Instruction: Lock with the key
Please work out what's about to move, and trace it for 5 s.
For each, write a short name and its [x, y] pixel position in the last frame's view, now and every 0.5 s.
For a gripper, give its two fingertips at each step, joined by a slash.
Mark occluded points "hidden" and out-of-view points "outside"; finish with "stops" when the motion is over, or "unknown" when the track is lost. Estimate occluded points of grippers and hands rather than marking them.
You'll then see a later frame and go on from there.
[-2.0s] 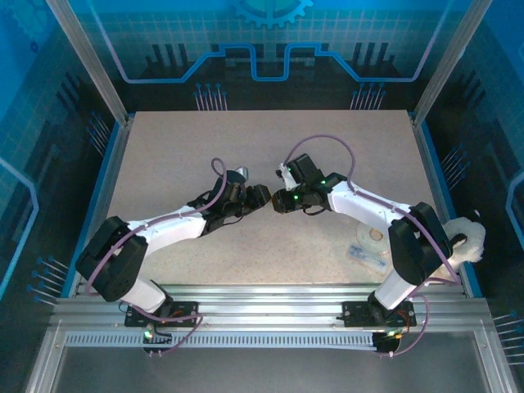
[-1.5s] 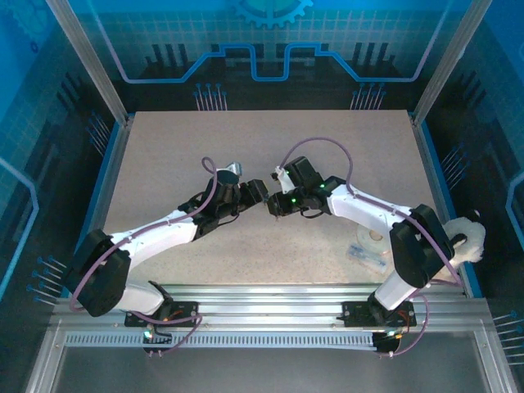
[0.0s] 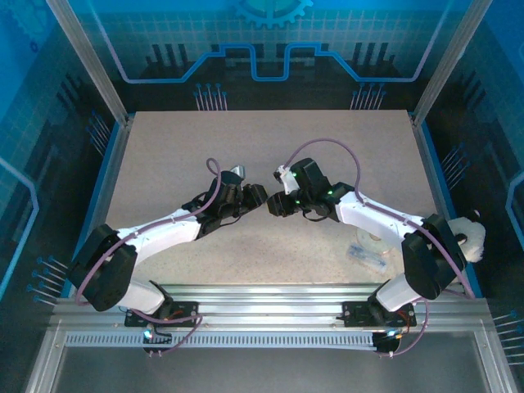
silver keys on ring: [276, 214] [275, 214] [275, 214] [274, 215] [274, 215] [274, 215] [273, 216] [272, 216] [271, 217] [268, 218] [264, 219]
robot's right gripper: [269, 206]/[274, 204] [267, 205]/[272, 203] [267, 206]/[272, 204] [267, 207]/[272, 205] [267, 206]/[272, 204] [266, 206]/[271, 204] [264, 208]/[269, 206] [264, 209]/[269, 206] [264, 208]/[269, 206] [261, 209]/[268, 206] [259, 211]/[268, 206]

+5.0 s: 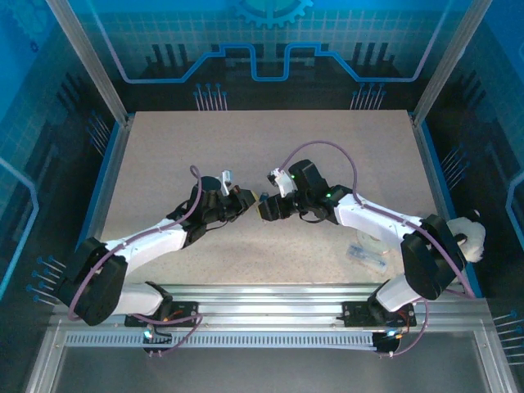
brass padlock: [260, 209] [260, 209] [260, 209] [259, 209] [259, 209] [257, 209] [254, 210] [250, 212] [249, 215] stops
silver keys on ring: [264, 219] [262, 221] [262, 220] [263, 220] [264, 219] [261, 220] [261, 219] [258, 221] [256, 224] stops
robot's left gripper: [256, 197]/[256, 197] [255, 197]/[255, 197] [255, 196]/[255, 196] [255, 196]/[255, 196] [255, 196]/[255, 196] [253, 195]/[253, 195] [251, 194]/[251, 194] [247, 197]/[247, 197] [246, 200]/[246, 200] stops
robot's right gripper: [259, 211]/[268, 206] [259, 210]/[268, 205] [259, 211]/[266, 207] [258, 213]/[264, 210] [259, 213]/[262, 211] [257, 212]/[259, 211] [256, 212]/[256, 212] [253, 216]/[253, 216] [253, 220]/[253, 220] stops

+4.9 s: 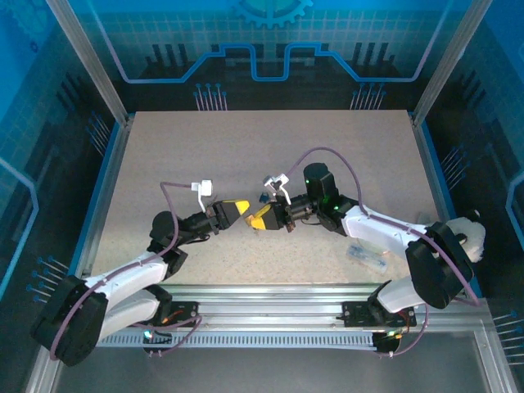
robot's right gripper: [253, 223]/[253, 223] [255, 222]/[255, 222] [255, 221]/[255, 221] [256, 220]/[256, 220] [257, 219]/[257, 219] [258, 218]/[258, 218] [258, 217]/[258, 217] [256, 216]/[256, 216] [254, 214]/[254, 214] [253, 213]/[253, 213] [254, 210]/[254, 210]

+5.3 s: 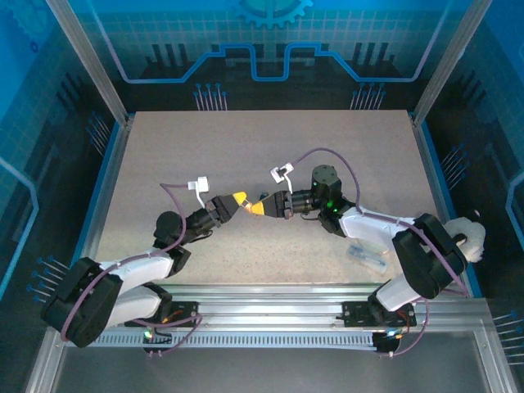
brass padlock: [248, 206] [249, 204] [249, 203] [250, 203] [252, 204] [254, 214] [253, 211] [263, 197] [272, 194] [281, 191] [287, 190]
silver keys on ring: [257, 214] [258, 211] [259, 211] [260, 211] [262, 210] [264, 223] [261, 217] [272, 204] [281, 201] [289, 198] [295, 196]
robot's left gripper: [246, 195]/[246, 195] [247, 193]/[247, 193] [247, 193]/[247, 193] [248, 192]/[248, 192] [248, 192]/[248, 192] [250, 203]/[250, 203] [248, 200]/[248, 200] [259, 187]/[259, 187] [275, 176]/[275, 176] [283, 179]/[283, 179] [285, 182]/[285, 182]
robot's right gripper: [253, 208]/[253, 208] [254, 205]/[254, 205] [254, 204]/[254, 204] [256, 203]/[256, 203] [256, 203]/[256, 203] [260, 191]/[261, 191] [271, 185]/[282, 184] [300, 183]/[321, 182] [317, 188]/[339, 189] [308, 191]/[325, 192] [302, 194]/[311, 195]

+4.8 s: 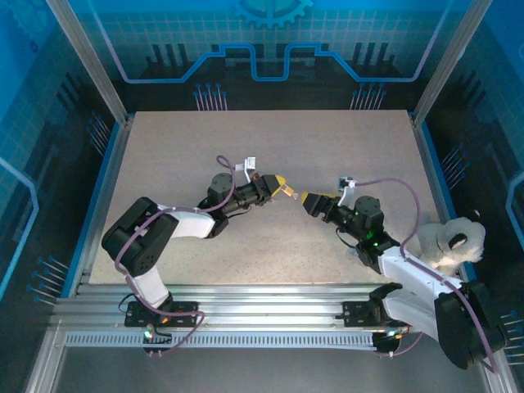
robot's right gripper: [304, 194]/[316, 195] [299, 195]/[306, 197] [298, 195]/[302, 196] [297, 195]/[300, 196] [296, 195]/[299, 196] [297, 195]/[298, 195] [297, 195]/[298, 196] [298, 195]/[298, 195] stops

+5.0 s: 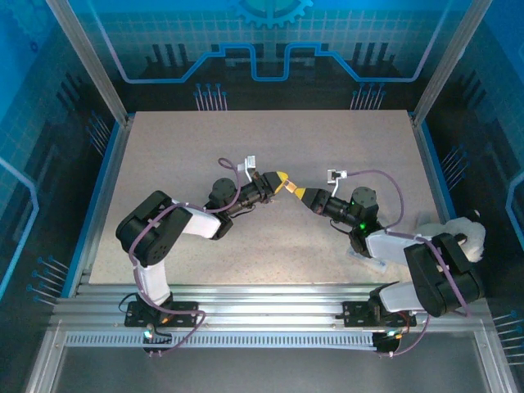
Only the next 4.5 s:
brass padlock: [290, 187] [289, 186] [288, 187] [287, 187] [282, 183] [278, 182] [277, 185] [278, 190] [283, 197] [286, 201]
silver keys on ring: [298, 193] [298, 193] [296, 193] [296, 193] [296, 193] [297, 192] [311, 192] [318, 192] hidden hidden
robot's left gripper: [287, 176]/[287, 176] [286, 175]/[286, 175] [284, 175]/[284, 175] [283, 176]/[283, 176] [277, 170]/[277, 170] [273, 171]/[273, 171] [272, 173]/[272, 173] [274, 179]/[274, 179] [282, 187]/[282, 187] [285, 191]/[285, 191]
robot's right gripper: [297, 191]/[297, 191] [297, 191]/[297, 191] [296, 191]/[296, 191] [296, 192]/[296, 192] [295, 192]/[295, 192] [297, 192]/[297, 192] [313, 189]/[313, 189] [322, 188]/[322, 188] [323, 193]/[323, 193] [325, 196]/[325, 196]

